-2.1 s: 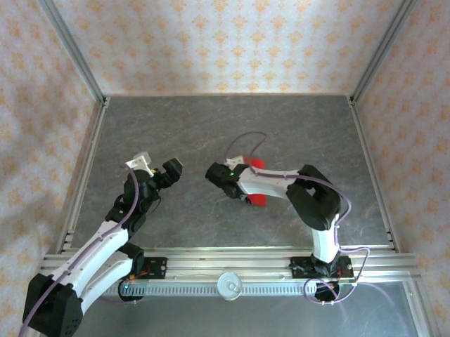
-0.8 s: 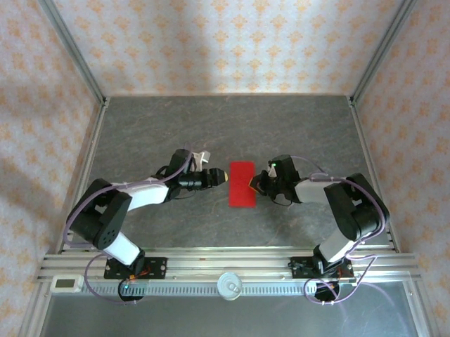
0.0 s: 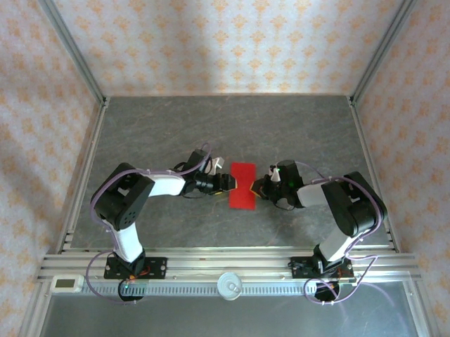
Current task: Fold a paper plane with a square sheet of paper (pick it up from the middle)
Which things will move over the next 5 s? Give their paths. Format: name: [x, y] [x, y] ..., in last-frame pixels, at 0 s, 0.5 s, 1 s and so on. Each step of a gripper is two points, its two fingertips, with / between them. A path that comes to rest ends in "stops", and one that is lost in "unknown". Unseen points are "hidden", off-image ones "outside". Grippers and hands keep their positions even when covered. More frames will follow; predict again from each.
red sheet of paper: [243, 186] [243, 186] [243, 186] [238, 185] [235, 183] stops
robot's left gripper: [227, 189]/[236, 186] [230, 190]/[236, 188] [233, 190]/[233, 190] [231, 190]/[231, 190] [227, 187]/[227, 187] stops
robot's right gripper: [250, 189]/[251, 189] [250, 189]/[251, 189] [250, 189]/[251, 189] [252, 182]/[256, 185] [249, 189]/[256, 189] [238, 198]/[247, 193] [227, 210]/[236, 200] [229, 204]/[237, 197] [232, 202]/[237, 197] [232, 202]/[236, 199] [231, 202]/[233, 199]

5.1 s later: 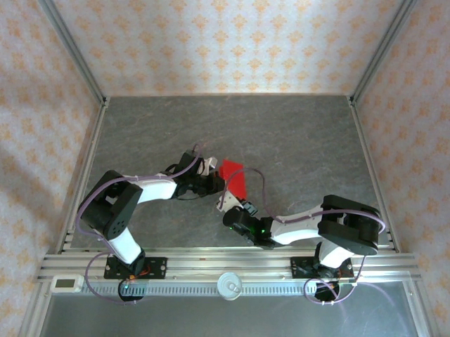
robot's left gripper: [227, 188]/[227, 188] [218, 186]/[226, 183] [212, 174]/[217, 172] [227, 167]/[228, 166] [232, 177]/[232, 177] stops
robot's right gripper: [231, 201]/[233, 199] [229, 201]/[229, 200] [224, 200]/[225, 200] [222, 204]/[223, 204] [224, 204]/[224, 204] [230, 200]/[231, 200] [232, 199]/[233, 199] stops

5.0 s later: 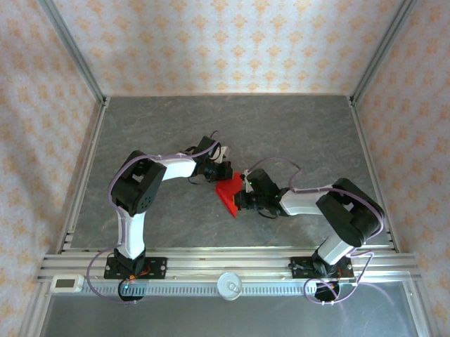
robot's left gripper: [232, 177]/[232, 177] [229, 175]/[232, 175] [222, 170]/[222, 170] [223, 187]/[223, 187] [224, 195]/[224, 195] stops
robot's right gripper: [235, 200]/[235, 200] [234, 199]/[234, 199] [233, 199]/[234, 199] [233, 199]/[234, 199] [233, 199]/[234, 199] [233, 199]/[234, 199] [233, 199]/[234, 199] [227, 187]/[233, 187] [223, 203]/[223, 203] [227, 210]/[228, 210] [225, 206]/[225, 206]

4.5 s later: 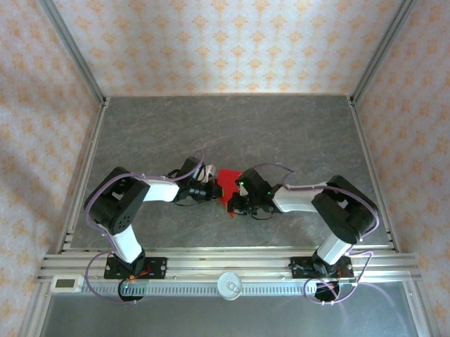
robot's left gripper: [223, 195]/[223, 195] [223, 195]/[223, 195] [223, 195]/[223, 195] [223, 195]/[223, 195] [223, 194]/[223, 194] [227, 192]/[227, 192] [222, 194]/[222, 194] [215, 183]/[215, 183] [226, 191]/[226, 191] stops

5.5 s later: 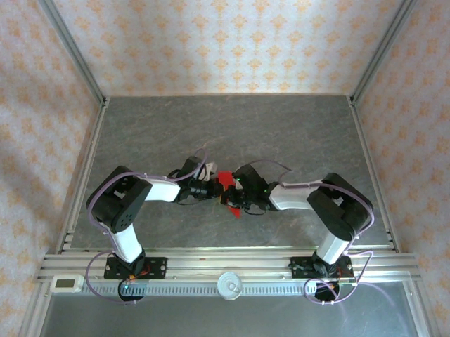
robot's left gripper: [224, 192]/[224, 192] [224, 192]/[224, 192] [218, 196]/[218, 195] [206, 185]/[214, 182] [206, 191]/[214, 187] [213, 191]/[218, 187] [219, 186]/[220, 185] [218, 179]/[218, 179] [216, 176]/[217, 175] [218, 176]/[220, 174] [219, 175]/[221, 174]
robot's right gripper: [221, 202]/[221, 202] [233, 214]/[233, 214] [244, 201]/[248, 202] [235, 195]/[243, 197] [234, 192]/[242, 194] [239, 186]/[247, 188] [251, 185]/[259, 186] [250, 190]/[259, 190] [244, 189]/[252, 188] [234, 204]/[241, 198] [231, 200]/[236, 195]

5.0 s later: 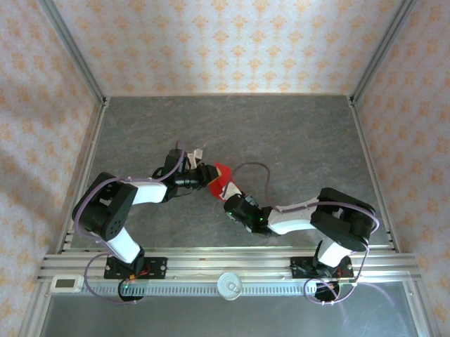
red sheet of paper: [224, 185] [224, 185] [224, 185] [224, 186] [224, 186] [223, 187] [217, 188] [214, 188] stops
robot's left gripper: [219, 175]/[221, 174] [219, 175]/[221, 174] [219, 175]/[221, 173] [219, 175]/[221, 174] [219, 176]/[221, 174] [217, 177]/[221, 174] [204, 172]/[212, 167] [202, 176]/[209, 171] [201, 177]/[209, 172] [203, 179]/[206, 177] [207, 181]/[208, 180]
robot's right gripper: [231, 200]/[236, 195] [233, 199]/[238, 195] [235, 199]/[237, 197] [234, 198]/[237, 196] [235, 198]/[237, 196] [234, 198]/[234, 198] [229, 197]/[229, 197] [225, 198]/[225, 198] [221, 201]/[222, 201] stops

